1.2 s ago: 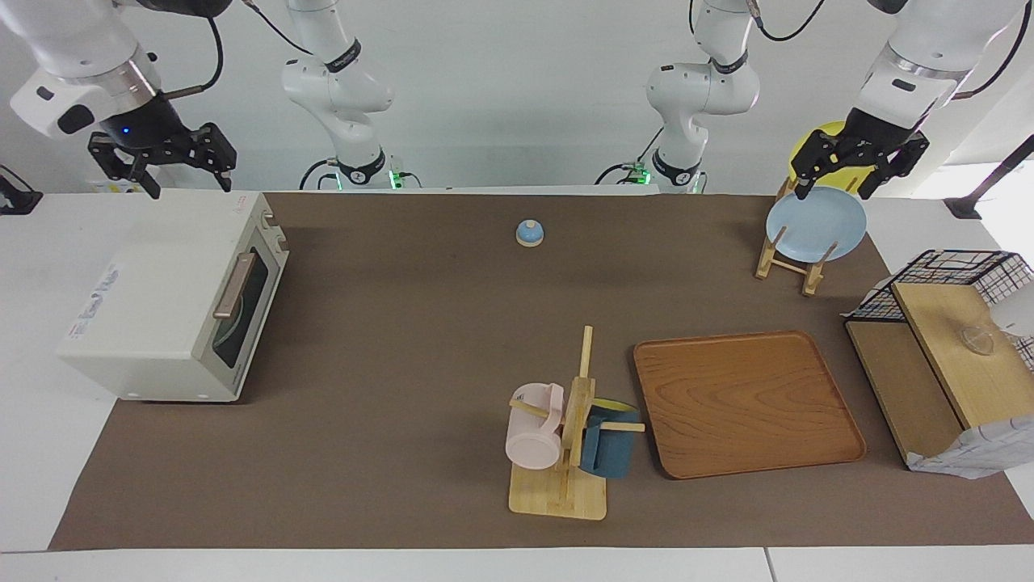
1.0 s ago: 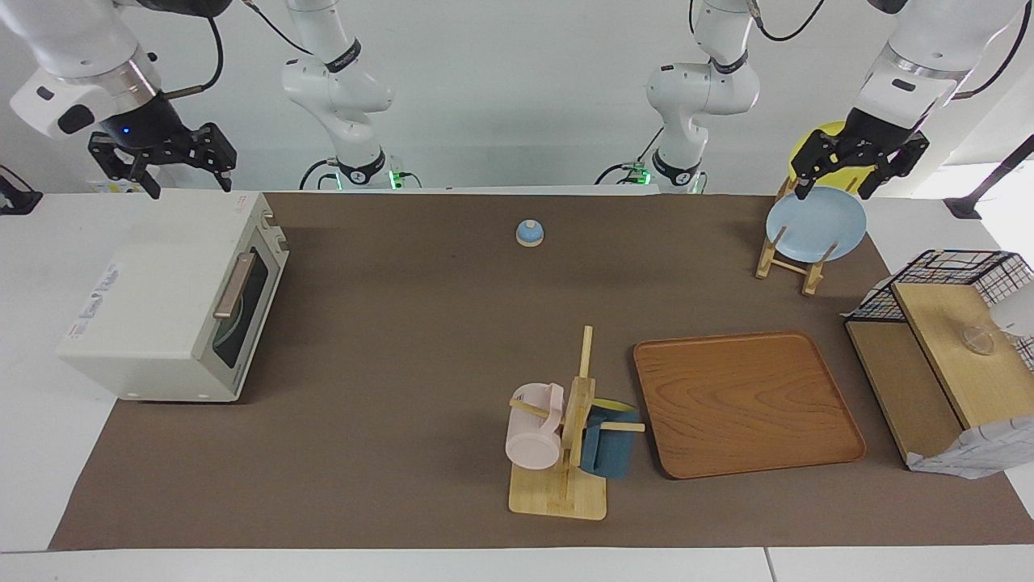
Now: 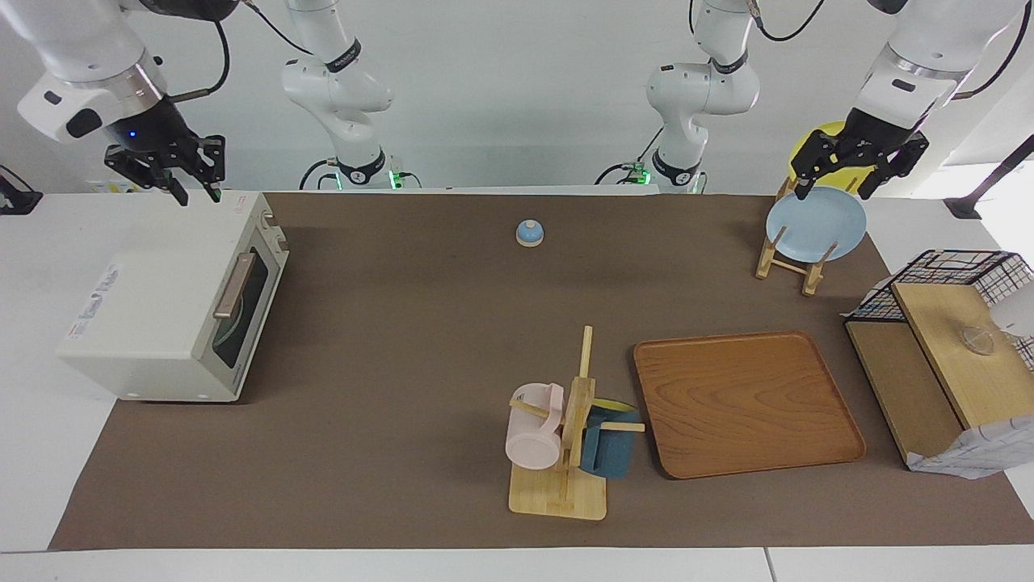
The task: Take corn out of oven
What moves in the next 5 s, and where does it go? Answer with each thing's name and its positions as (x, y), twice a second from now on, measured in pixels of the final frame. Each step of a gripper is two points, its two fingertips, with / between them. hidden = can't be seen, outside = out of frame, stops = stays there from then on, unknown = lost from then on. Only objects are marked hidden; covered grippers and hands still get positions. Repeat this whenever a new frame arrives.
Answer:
oven door with glass window: (244, 304) (244, 304) (244, 304) (245, 305) (262, 311) (291, 322) (297, 331) stops
light green plate: hidden hidden hidden hidden hidden (230, 316) (240, 319) (244, 322) stops
yellow corn cob: hidden hidden hidden hidden hidden (221, 316) (234, 318) (236, 319) stops
robot's right gripper: (183, 200)/(217, 197) (242, 263)/(243, 263) (235, 272)/(236, 272) (238, 279)/(238, 279) (274, 296)/(274, 296) (331, 341)/(332, 341) (349, 354)/(350, 354) (341, 337)/(361, 336) (264, 314)/(299, 317) (265, 320)/(296, 323) (281, 323)/(291, 323)

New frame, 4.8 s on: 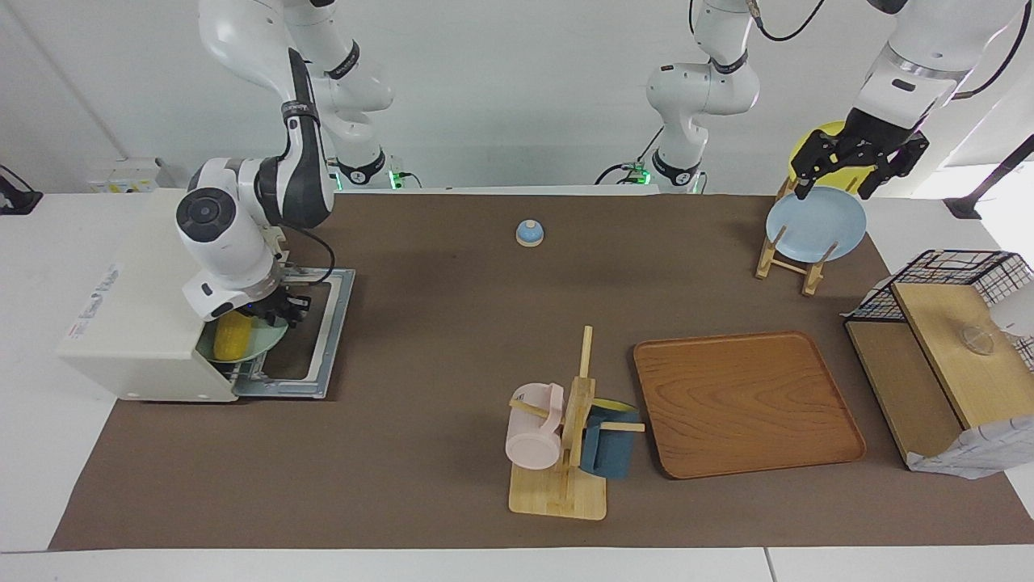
oven door with glass window: (297, 331) (297, 331) (297, 331) (297, 331) (297, 331) (297, 331) (297, 331) (296, 330) (288, 322) (260, 309) (245, 304)
light green plate: (246, 323) (261, 331) (417, 309) (517, 312) stops
yellow corn cob: (236, 320) (251, 330) (410, 308) (513, 311) (522, 312) (522, 312) (523, 312) (527, 312) (536, 314) (612, 331) (731, 378)
robot's left gripper: (804, 194)/(863, 193) (804, 194)/(863, 193) (804, 194)/(863, 193) (804, 194)/(863, 193) (806, 191)/(861, 188) (674, 250)/(722, 249) (540, 297)/(585, 297) (511, 321)/(553, 319) (514, 321)/(540, 317) (568, 331)/(592, 324) (731, 394)/(757, 389)
robot's right gripper: (273, 322)/(293, 324) (306, 322)/(308, 322) (467, 294)/(469, 294) (563, 316)/(564, 316) (534, 325)/(565, 331) (404, 325)/(448, 329) (362, 341)/(368, 341) (346, 342)/(347, 342) (329, 328)/(329, 328) (267, 299)/(268, 299) (248, 283)/(258, 282)

